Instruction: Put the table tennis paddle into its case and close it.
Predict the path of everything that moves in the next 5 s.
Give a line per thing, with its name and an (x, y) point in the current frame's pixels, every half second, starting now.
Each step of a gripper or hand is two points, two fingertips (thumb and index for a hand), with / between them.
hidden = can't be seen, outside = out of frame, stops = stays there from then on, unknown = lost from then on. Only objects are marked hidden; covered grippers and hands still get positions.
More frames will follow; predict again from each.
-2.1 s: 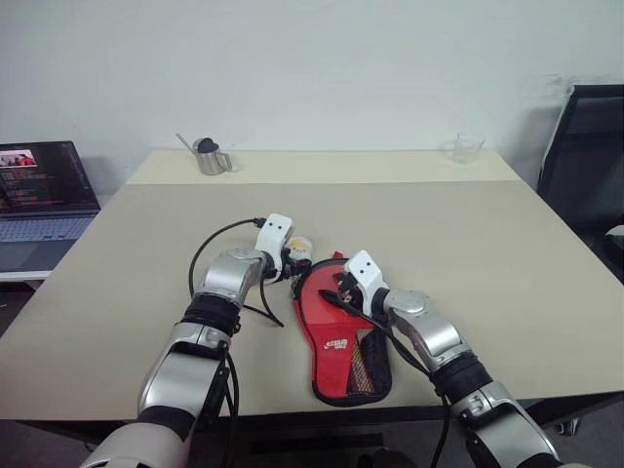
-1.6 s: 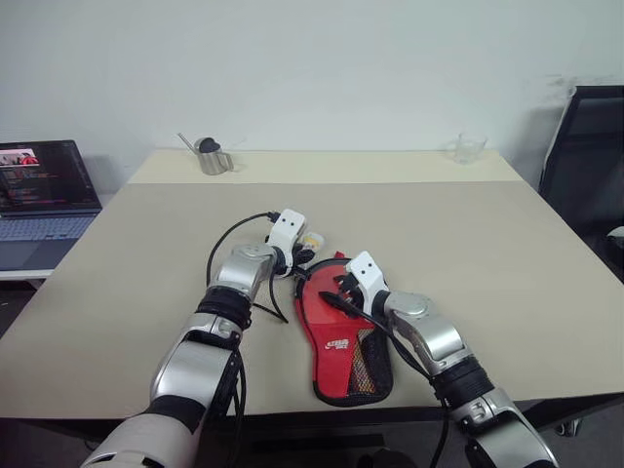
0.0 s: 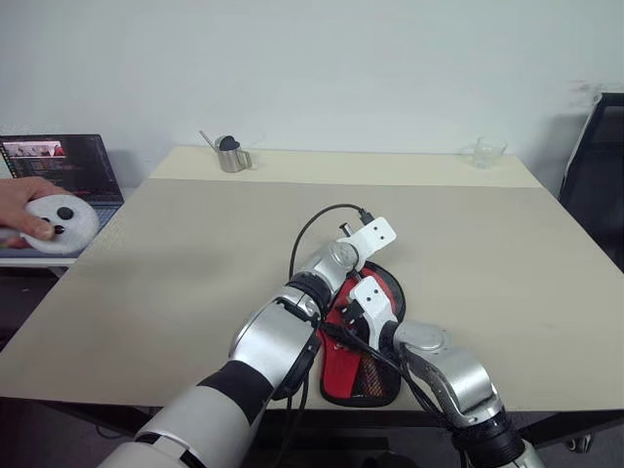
white plush keychain: hidden hidden hidden hidden hidden hidden (432, 268) (430, 266) hidden (397, 245) (394, 245)
white VR controller: (49, 225) (57, 200) (80, 178) (117, 194) (115, 270) (56, 390) (19, 444) (19, 421) hidden hidden hidden
left gripper: (364, 248)/(368, 252) (355, 243)/(359, 247) (329, 241)/(332, 245) (364, 242)/(368, 246) (392, 248)/(395, 253) (411, 263)/(412, 268) (419, 273)/(418, 278) (418, 260)/(418, 277) (399, 233)/(403, 266) (350, 214)/(363, 240) (335, 253)/(351, 279)
right gripper: (320, 326)/(337, 307) (316, 331)/(334, 314) (318, 334)/(336, 317) (319, 340)/(340, 323) (319, 341)/(340, 324) (320, 342)/(341, 325) (320, 346)/(340, 329) (321, 343)/(340, 325) (335, 319)/(351, 302) (367, 274)/(377, 258) (392, 228)/(407, 216)
human hand: (53, 235)/(74, 197) (79, 199)/(59, 176) (113, 178)/(88, 156) (130, 210)/(135, 169) (101, 305)/(157, 270) (18, 440)/(102, 388) (5, 462)/(66, 441) (0, 437)/(73, 404) outside outside outside

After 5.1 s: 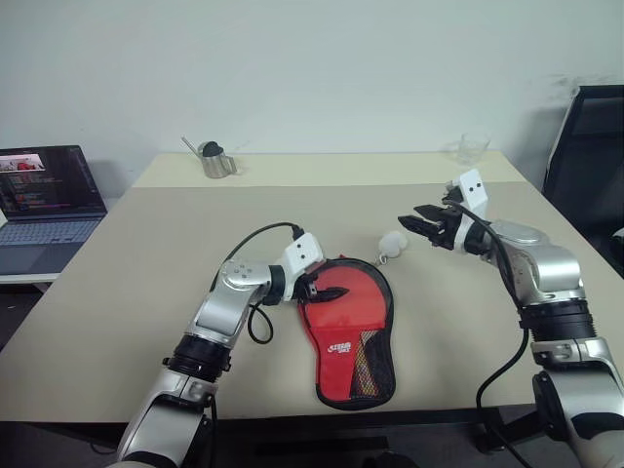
white plush keychain: (393, 245) (395, 246) (393, 248) (393, 251) (391, 250) (390, 252) (394, 259) (398, 265) (398, 267) (404, 266) (407, 265)
left gripper: (333, 263)/(350, 291) (342, 281)/(359, 304) (346, 280)/(365, 299) (346, 281)/(365, 298) (346, 282)/(365, 298) (345, 282)/(364, 299) (344, 283)/(364, 301) (343, 285)/(363, 302) (340, 286)/(360, 302) (340, 283)/(360, 298) (340, 277)/(360, 291)
right gripper: (397, 218)/(413, 208) (395, 229)/(409, 224) (387, 228)/(400, 228) (386, 231)/(397, 234) (386, 239)/(394, 241) (381, 247)/(388, 245) (377, 251)/(382, 248) (372, 255)/(376, 252) (375, 256)/(380, 254) (376, 259)/(381, 256) (390, 272)/(395, 267)

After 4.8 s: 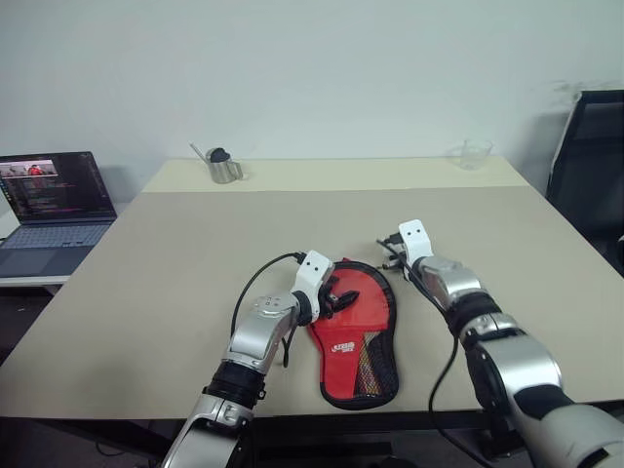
red and black paddle case: (353, 332) (356, 332) (361, 334) (369, 339) (372, 343) (372, 344) (376, 346) (381, 351) (382, 353) (382, 353) (374, 351)
white plush keychain: (409, 263) (403, 268) (417, 310) (430, 359) (432, 372) (431, 375) (435, 378) (435, 410) hidden hidden (428, 378)
left gripper: (339, 278)/(360, 292) (341, 275)/(361, 290) (346, 275)/(366, 291) (354, 278)/(374, 295) (361, 282)/(380, 302) (380, 290)/(394, 315) (390, 292)/(401, 319) (390, 289)/(402, 317) (386, 288)/(398, 316) (380, 288)/(392, 317) (358, 276)/(374, 308)
right gripper: (383, 266)/(388, 260) (400, 281)/(405, 276) (418, 321)/(420, 316) (433, 366)/(435, 359) (437, 375)/(438, 369) (435, 378)/(436, 371) (440, 381)/(440, 374) (440, 410)/(442, 403) (444, 455)/(446, 449) (457, 452)/(455, 440) (462, 377)/(445, 330)

